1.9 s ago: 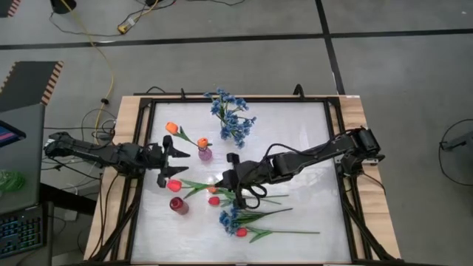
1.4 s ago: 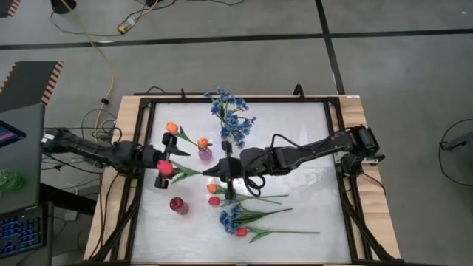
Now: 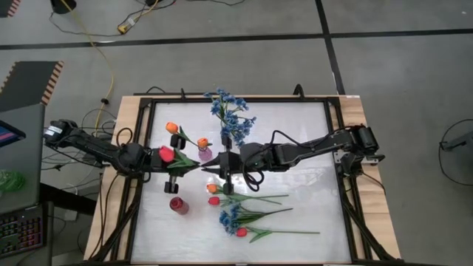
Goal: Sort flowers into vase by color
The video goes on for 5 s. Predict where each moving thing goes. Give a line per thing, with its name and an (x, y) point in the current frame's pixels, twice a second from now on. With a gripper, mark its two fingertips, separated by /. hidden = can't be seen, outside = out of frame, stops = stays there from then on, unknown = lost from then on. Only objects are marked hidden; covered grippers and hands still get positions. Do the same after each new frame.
red tulip: (188, 163) (180, 160) (166, 156) (160, 161) (161, 167) (168, 181) (169, 186) stops
robot's left gripper: (200, 164)/(200, 165) (192, 164)/(192, 164) (172, 162)/(172, 162) (166, 171)/(166, 171) (168, 175)/(167, 177) (173, 172)/(169, 179) (168, 171)/(163, 180) (164, 170)/(159, 178) (162, 155)/(159, 163) (164, 145)/(163, 153) (164, 145)/(163, 153)
robot's right gripper: (203, 169)/(203, 165) (210, 182)/(210, 172) (226, 189)/(225, 180) (226, 188)/(226, 179) (226, 188)/(226, 179) (226, 188)/(226, 179) (226, 188)/(226, 179) (232, 190)/(231, 182) (246, 193)/(245, 186) (260, 207)/(259, 199) (268, 218)/(266, 210)

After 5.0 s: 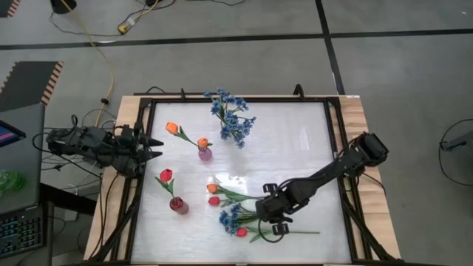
blue flower bunch: (246, 219) (246, 219) (247, 219) (246, 218) (242, 210) (248, 185) (264, 147) (279, 108) (260, 98) (244, 97) (237, 98)
robot's right gripper: (268, 218)/(266, 210) (262, 217)/(261, 210) (262, 217)/(261, 210) (261, 215)/(261, 213) (258, 207)/(258, 206) (263, 183)/(263, 182) (267, 145)/(267, 144) (267, 117)/(268, 116) (250, 106)/(251, 104) (235, 106)/(235, 105) (231, 110)/(232, 108)

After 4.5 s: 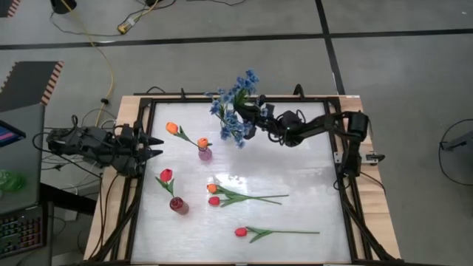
blue flower bunch: (244, 97) (237, 98) (236, 99) (239, 105) (241, 110) (243, 116) (244, 116) (244, 117) (247, 118) stops
blue flower bunch: (231, 118) (231, 120) (230, 120) (231, 120) (233, 121) (234, 121) (235, 121) (236, 121) (239, 121) stops
robot's right gripper: (235, 106)/(235, 105) (231, 110)/(232, 108) (231, 111)/(231, 109) (230, 113)/(231, 108) (229, 116)/(232, 108) (237, 119)/(241, 111) (243, 121)/(247, 114) (242, 128)/(245, 121) (245, 125)/(249, 118) (252, 121)/(255, 114) (245, 123)/(249, 116)

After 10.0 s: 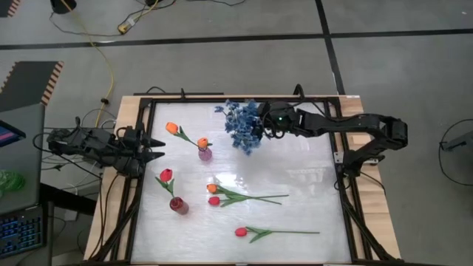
robot's right gripper: (245, 120)/(250, 113) (247, 113)/(252, 106) (250, 114)/(255, 107) (257, 116)/(262, 110) (254, 115)/(259, 109) (252, 118)/(256, 111) (258, 118)/(263, 111) (259, 118)/(264, 111) (264, 113)/(269, 106) (269, 137)/(272, 128) (259, 184)/(259, 173)

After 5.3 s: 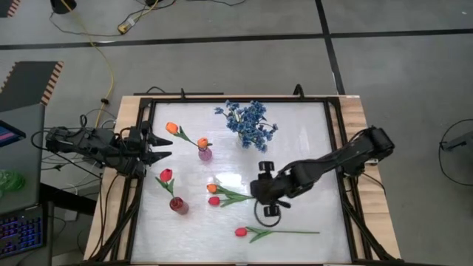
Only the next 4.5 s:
orange tulip: (236, 194) (236, 194) (237, 194) (237, 194) (237, 194) (237, 191) (234, 187) (233, 176) (227, 161) (223, 151)
robot's left gripper: (173, 144)/(172, 153) (173, 144)/(172, 153) (173, 144)/(172, 153) (173, 145)/(173, 153) (174, 145)/(173, 154) (174, 145)/(173, 154) (174, 145)/(173, 154) (174, 145)/(173, 154) (173, 141)/(173, 151) (187, 142)/(187, 152)
robot's right gripper: (256, 195)/(256, 184) (244, 191)/(244, 182) (236, 192)/(237, 183) (234, 196)/(235, 187) (235, 193)/(236, 187) (236, 190)/(236, 189) (232, 188)/(232, 186) (235, 179)/(236, 177) (222, 162)/(222, 160) (217, 149)/(217, 147)

